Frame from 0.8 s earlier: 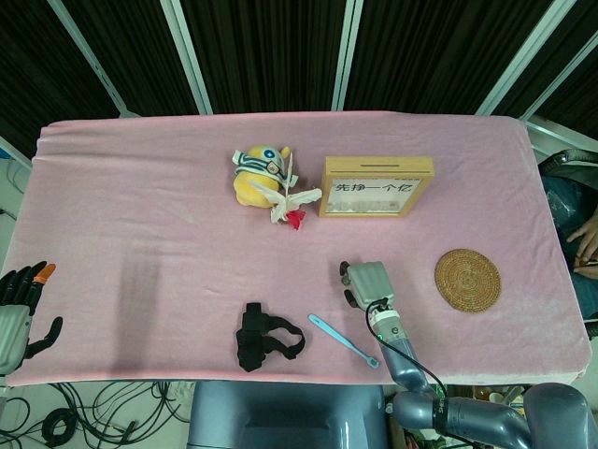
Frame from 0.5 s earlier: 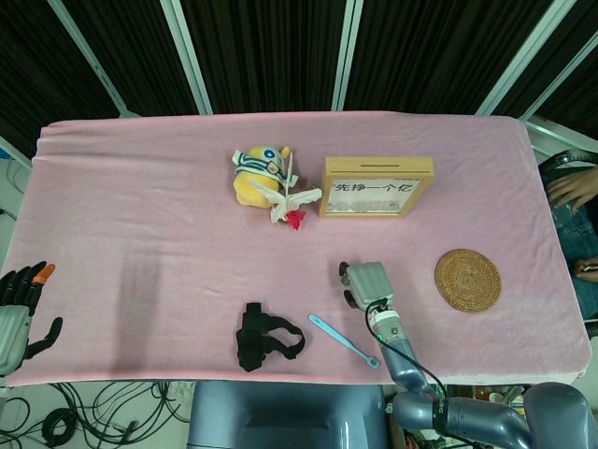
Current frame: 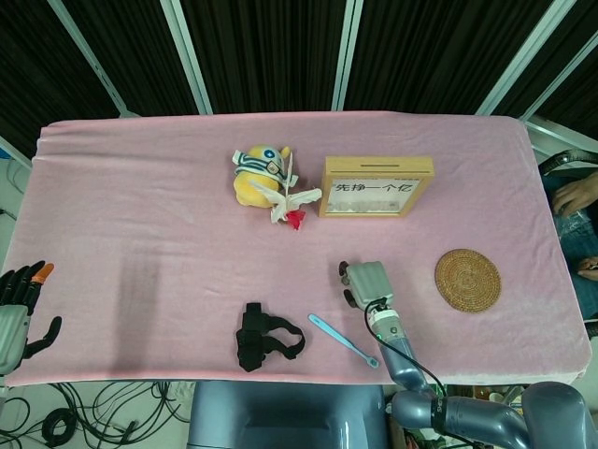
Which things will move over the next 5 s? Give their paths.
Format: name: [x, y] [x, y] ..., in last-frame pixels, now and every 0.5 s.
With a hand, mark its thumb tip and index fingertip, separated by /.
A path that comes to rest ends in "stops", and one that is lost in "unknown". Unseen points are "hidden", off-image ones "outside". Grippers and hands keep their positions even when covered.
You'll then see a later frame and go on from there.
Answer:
person's right hand: [561, 215]/[554, 211] [568, 244]/[573, 254] [566, 246]/[571, 258] [562, 247]/[567, 259] [573, 247]/[582, 256] [574, 245]/[581, 255] [580, 243]/[585, 254] [583, 244]/[586, 256] [566, 248]/[572, 260] [564, 243]/[575, 256] [562, 240]/[574, 260]
person's left hand: [584, 266]/[577, 272] [594, 265]/[593, 270] [588, 264]/[582, 270] [582, 263]/[574, 268] stops

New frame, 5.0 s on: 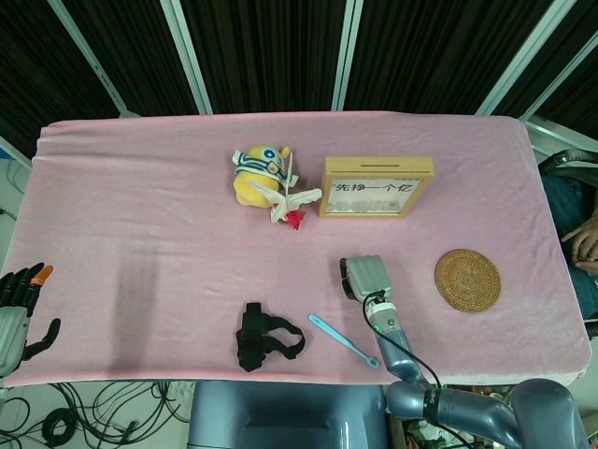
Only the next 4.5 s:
right robot hand: [346, 281]/[345, 277] [348, 271]/[347, 266] [360, 237]/[359, 232] [370, 185]/[369, 180] [373, 161]/[373, 157] [375, 159]/[375, 155] [378, 163]/[378, 160] [382, 165]/[381, 159] [385, 166]/[382, 149] [393, 177]/[390, 148]

